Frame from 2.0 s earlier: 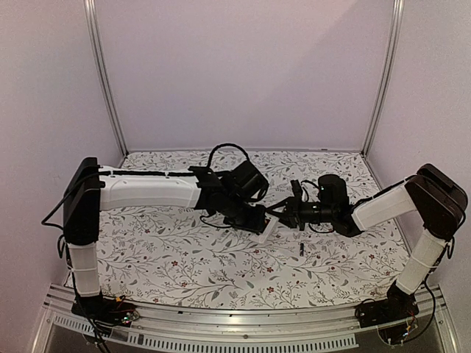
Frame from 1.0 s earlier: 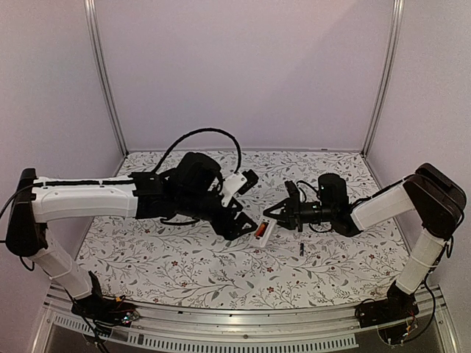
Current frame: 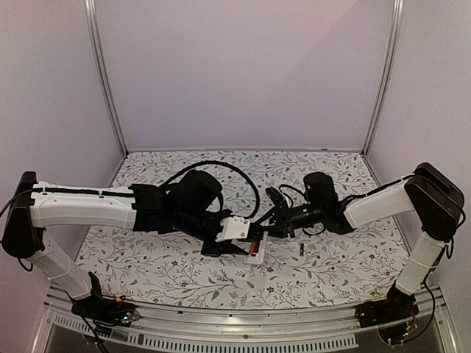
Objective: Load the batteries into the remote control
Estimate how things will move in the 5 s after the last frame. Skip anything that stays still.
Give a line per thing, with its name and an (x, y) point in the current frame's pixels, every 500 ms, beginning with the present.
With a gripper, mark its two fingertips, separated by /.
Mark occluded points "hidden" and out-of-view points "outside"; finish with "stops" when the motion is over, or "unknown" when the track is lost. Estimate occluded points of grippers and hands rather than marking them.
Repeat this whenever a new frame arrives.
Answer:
white remote control: (258, 245) (258, 246) (258, 246) (258, 246) (258, 246) (257, 245) (261, 238) (265, 231) (272, 219) (275, 218) (280, 215)
orange and black battery: (253, 248) (252, 249) (252, 249) (252, 249) (252, 249) hidden hidden (261, 232) (268, 224) (270, 225) (275, 220)
left gripper: (249, 254)/(249, 251) (254, 257)/(254, 253) (255, 257)/(254, 253) (254, 256)/(254, 252) (256, 256)/(255, 252) (255, 254)/(255, 250) (254, 246)/(254, 242) (254, 237)/(254, 233) (260, 220)/(262, 216) (270, 224)/(273, 218) (275, 226)/(277, 221)
right gripper: (253, 225)/(260, 229) (252, 226)/(260, 229) (252, 226)/(260, 229) (252, 226)/(260, 229) (252, 226)/(259, 229) (250, 224)/(258, 228) (257, 218)/(263, 221) (263, 211)/(269, 214) (268, 204)/(276, 205) (270, 204)/(278, 205) (275, 201)/(282, 202)

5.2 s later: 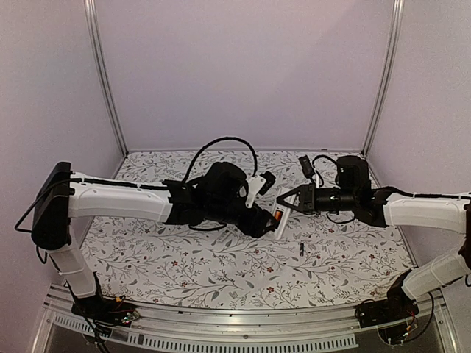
white remote control: (281, 213) (317, 210) (337, 210) (342, 210) (342, 211) (336, 208) (316, 207) (291, 208) (281, 205) (280, 203) (278, 203)
orange and black battery: (277, 218) (313, 213) (333, 212) (338, 212) (338, 213) (332, 212) (312, 212) (287, 213) (277, 211) hidden hidden
dark battery: (302, 249) (302, 249) (302, 249) (302, 249) (302, 249) hidden hidden (271, 198) (275, 199) stops
left gripper: (276, 227)/(278, 222) (288, 231)/(291, 227) (300, 245)/(306, 239) (301, 253)/(309, 245) (300, 252)/(307, 245) (280, 246)/(286, 240) (261, 224)/(265, 219) (269, 204)/(271, 200) (274, 205)/(276, 201) (277, 204)/(279, 199) (278, 204)/(280, 200)
right gripper: (277, 199)/(284, 201) (316, 196)/(324, 198) (337, 195)/(344, 198) (343, 195)/(350, 198) (343, 196)/(350, 199) (336, 194)/(343, 197) (315, 194)/(322, 195) (290, 194)/(297, 195) (280, 190)/(287, 192) (278, 186)/(286, 189) (278, 184)/(285, 188)

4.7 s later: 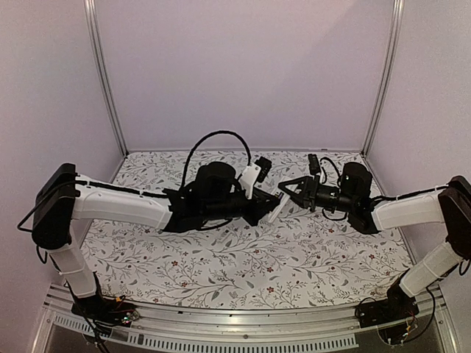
white remote control: (279, 203) (278, 203) (277, 202) (276, 202) (276, 202) (276, 202) (277, 195) (277, 189) (274, 190) stops
orange and black battery: hidden hidden hidden hidden (269, 204) (270, 204) (271, 197) (270, 193) (267, 194) stops
dark battery: (277, 199) (278, 199) (278, 199) (277, 201) (275, 203) (273, 205) (274, 199) (273, 194) (270, 195) stops
left gripper: (277, 204)/(280, 199) (279, 204)/(281, 200) (280, 204)/(282, 200) (280, 204)/(283, 200) (280, 204)/(282, 200) (268, 199)/(270, 195) (263, 196)/(264, 192) (266, 192)/(269, 187) (272, 190)/(275, 184) (273, 192)/(276, 187) (274, 192)/(276, 188)
right gripper: (278, 185)/(286, 188) (278, 184)/(285, 188) (277, 184)/(285, 188) (277, 185)/(284, 188) (277, 185)/(284, 188) (276, 187)/(284, 189) (279, 180)/(286, 183) (279, 175)/(286, 178) (276, 176)/(283, 179) stops

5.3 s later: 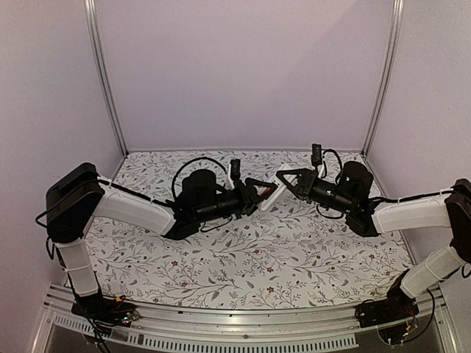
white remote control: (274, 188) (276, 185) (275, 187) (276, 185) (276, 183) (276, 182) (276, 184) (275, 189) (274, 195) (272, 205) (264, 241)
orange and black battery: (266, 191) (267, 188) (266, 190) (267, 188) (267, 186) (266, 185) (269, 187) (270, 191) (267, 198) (264, 208) (256, 240)
dark battery: (269, 193) (270, 190) (269, 192) (270, 190) (270, 187) (269, 186) (272, 188) (273, 193) (269, 199) (265, 209) (257, 242)
left gripper: (274, 190)/(277, 186) (274, 188)/(277, 183) (274, 189)/(277, 185) (275, 187)/(278, 183) (275, 184)/(278, 180) (270, 185)/(273, 181) (274, 194)/(266, 186) (280, 208)/(265, 196) (275, 215)/(263, 202) (266, 223)/(258, 208) (254, 253)/(250, 239)
right gripper: (276, 173)/(283, 176) (278, 170)/(286, 174) (277, 172)/(284, 176) (277, 171)/(284, 174) (277, 168)/(285, 172) (276, 167)/(284, 171) (276, 171)/(284, 174) (277, 175)/(284, 178) (279, 181)/(286, 185) (284, 187)/(289, 192) (301, 194)/(305, 198)

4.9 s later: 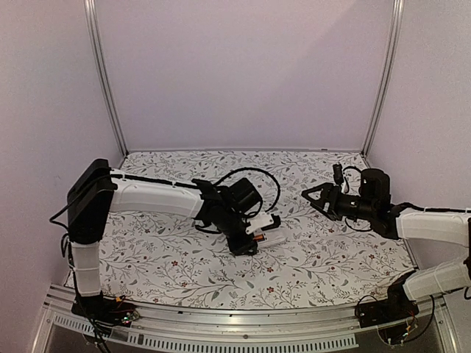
white remote control: (265, 238) (260, 248) stops
orange and black battery: (258, 238) (253, 247) (250, 248) (250, 248) (250, 248) (250, 248) (250, 248) (250, 248) hidden hidden hidden
dark battery: (258, 240) (254, 249) (251, 250) (251, 250) (251, 250) (251, 250) (251, 250) (251, 250) hidden hidden hidden
white battery cover: (224, 236) (224, 236) hidden (224, 236) (224, 236) (224, 236) hidden hidden hidden hidden (247, 249)
left gripper: (255, 251)/(250, 237) (252, 260)/(249, 246) (238, 245)/(236, 236) (219, 235)/(225, 225) (220, 242)/(227, 232) (219, 242)/(227, 232) (219, 241)/(227, 232) (226, 242)/(232, 237) (233, 246)/(239, 240) (241, 250)/(246, 244) (245, 252)/(250, 245)
right gripper: (301, 193)/(305, 196) (302, 198)/(306, 201) (301, 201)/(304, 204) (300, 201)/(303, 204) (299, 200)/(302, 203) (299, 200)/(302, 203) (298, 201)/(301, 204) (297, 203)/(300, 206) (300, 202)/(303, 205) (303, 201)/(306, 204) (305, 201)/(308, 204)

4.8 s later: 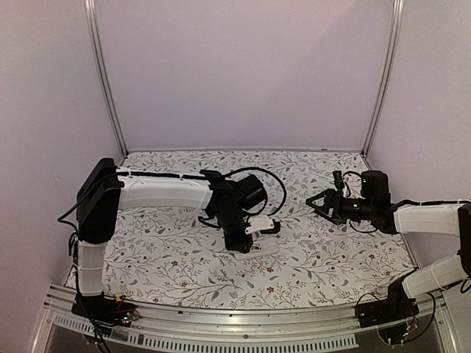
left gripper: (245, 252)/(249, 246) (246, 252)/(251, 245) (246, 252)/(252, 245) (246, 253)/(252, 246) (247, 254)/(253, 247) (247, 242)/(253, 236) (244, 244)/(250, 238) (243, 249)/(249, 243) (239, 248)/(245, 241) (233, 244)/(239, 237) (231, 238)/(238, 232)

